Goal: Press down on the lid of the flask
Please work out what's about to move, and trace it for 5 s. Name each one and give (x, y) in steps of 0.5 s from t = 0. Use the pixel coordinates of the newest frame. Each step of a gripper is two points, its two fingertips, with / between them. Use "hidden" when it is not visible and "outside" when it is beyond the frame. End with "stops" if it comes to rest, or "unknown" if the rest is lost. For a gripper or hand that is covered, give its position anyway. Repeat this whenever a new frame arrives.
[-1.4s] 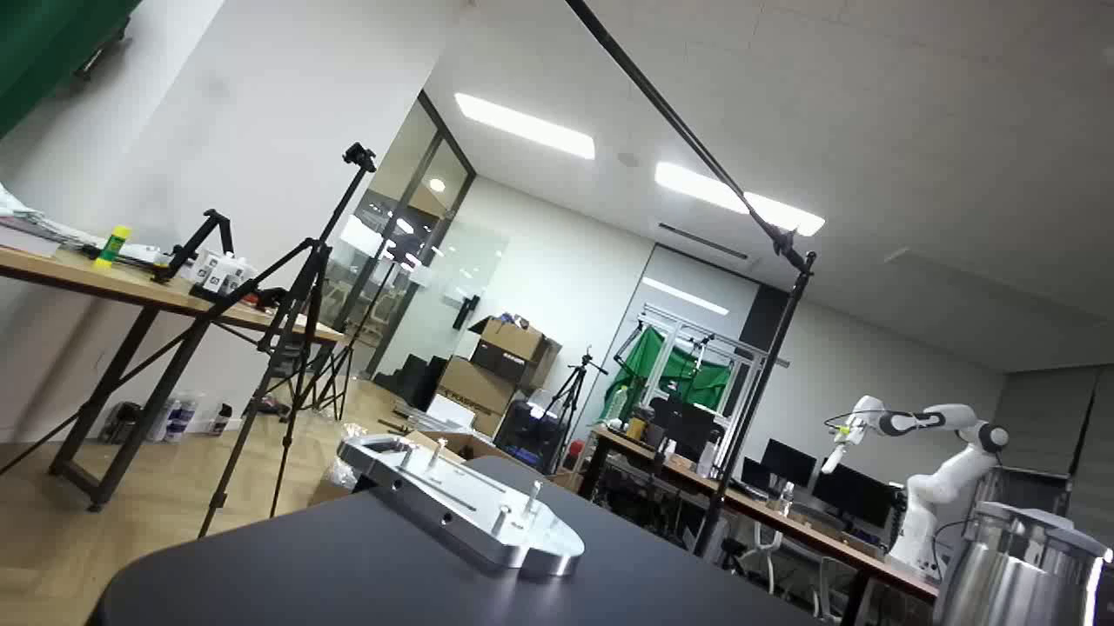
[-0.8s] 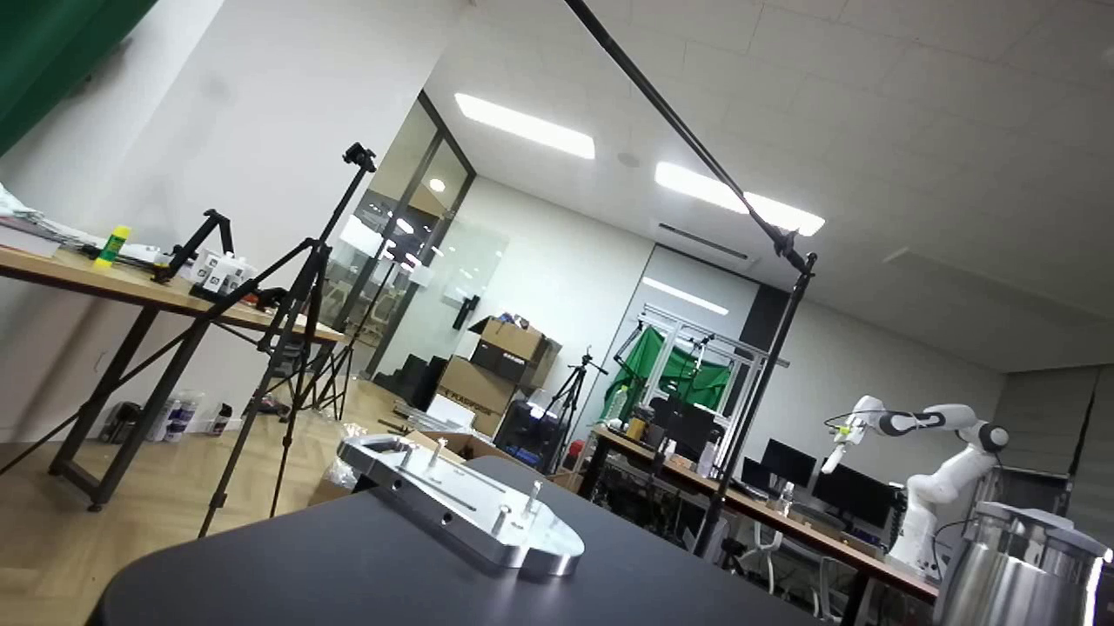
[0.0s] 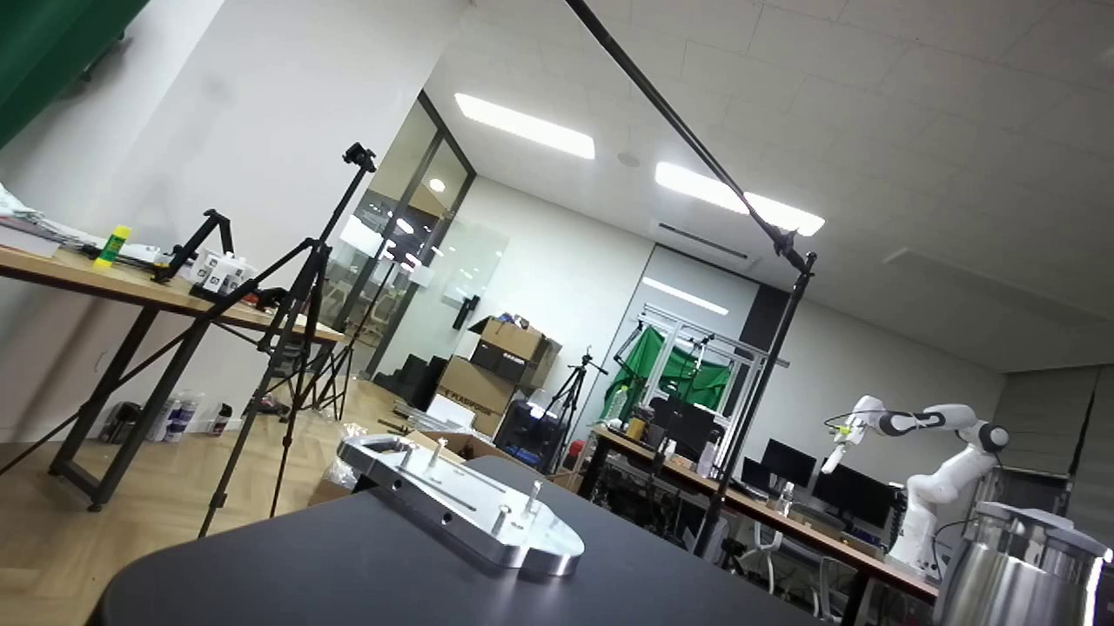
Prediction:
gripper: outside outside outside outside outside (1099, 433)/(1098, 433) (1052, 493)/(1051, 493) (1048, 518)/(1048, 517) (1048, 514)/(1048, 514) (1059, 522)/(1059, 521) (1066, 536)/(1066, 535)

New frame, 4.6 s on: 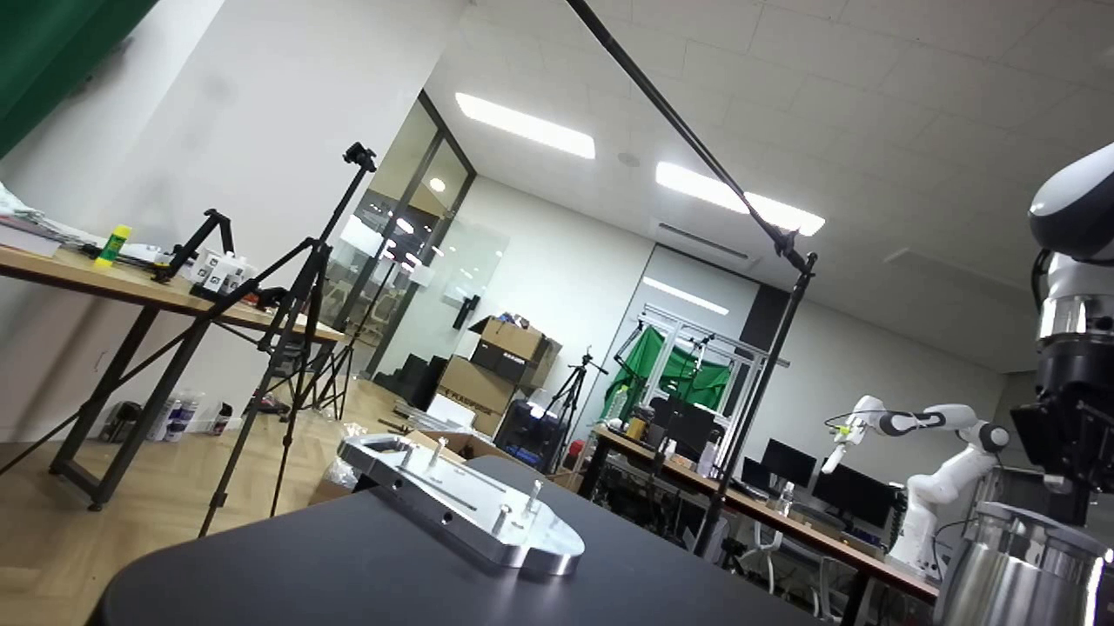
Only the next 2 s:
gripper: (1062, 526)/(1061, 525) (1066, 536)/(1066, 535) (1064, 531)/(1063, 531) (1093, 457)/(1090, 455) outside/(1106, 430)

